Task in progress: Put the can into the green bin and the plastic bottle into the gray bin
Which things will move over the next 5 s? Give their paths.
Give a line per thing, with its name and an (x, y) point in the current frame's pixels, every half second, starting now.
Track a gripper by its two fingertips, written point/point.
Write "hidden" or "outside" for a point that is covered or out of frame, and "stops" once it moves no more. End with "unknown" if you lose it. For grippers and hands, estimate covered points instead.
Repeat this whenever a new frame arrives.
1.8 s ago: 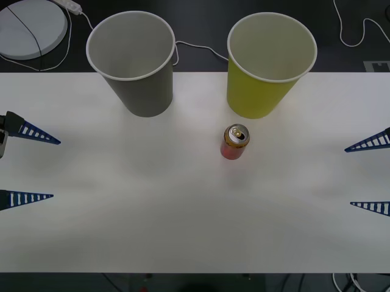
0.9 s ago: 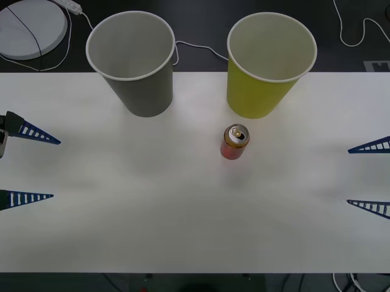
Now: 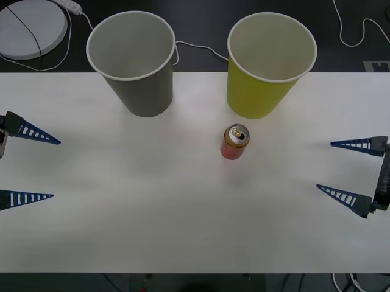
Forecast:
red and gold soda can: (235, 142) (235, 142) (235, 142) (235, 142) (235, 142) (235, 142) (235, 142) (235, 143) (235, 145) (249, 150) (271, 155)
robot's right gripper: (319, 186)/(332, 147) (300, 181)/(315, 146) (279, 175)/(296, 144) (260, 172)/(279, 143) (241, 165)/(262, 138) (225, 158)/(247, 132) (217, 154)/(240, 128) (220, 150)/(233, 134) (224, 145)/(229, 139) (237, 152)/(242, 145) (258, 159)/(262, 151)

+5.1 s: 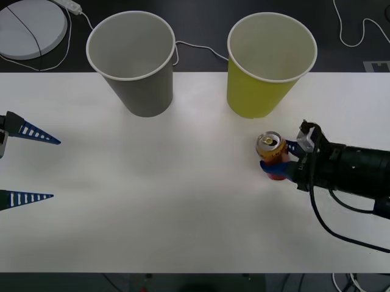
red and gold soda can: (274, 156) (305, 149) (336, 143) (359, 96) (343, 58) (324, 33) (307, 37) (289, 41) (272, 52) (255, 69) (251, 73)
robot's right gripper: (261, 159)/(265, 151) (287, 158)/(291, 150) (320, 147)/(325, 140) (342, 103)/(346, 96) (330, 61)/(335, 54) (305, 38)/(311, 32) (285, 38)/(291, 32) (274, 41)/(283, 32) (268, 43)/(293, 15) (302, 24)/outside (343, 33)/outside

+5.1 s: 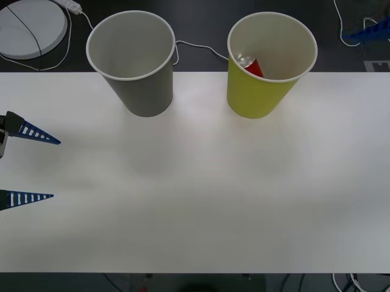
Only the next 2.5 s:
robot's right gripper: (348, 39)/outside (372, 89)/(370, 39) (380, 148)/(372, 95) (367, 172)/(361, 121) (356, 185)/(350, 134) (353, 188)/(347, 138)

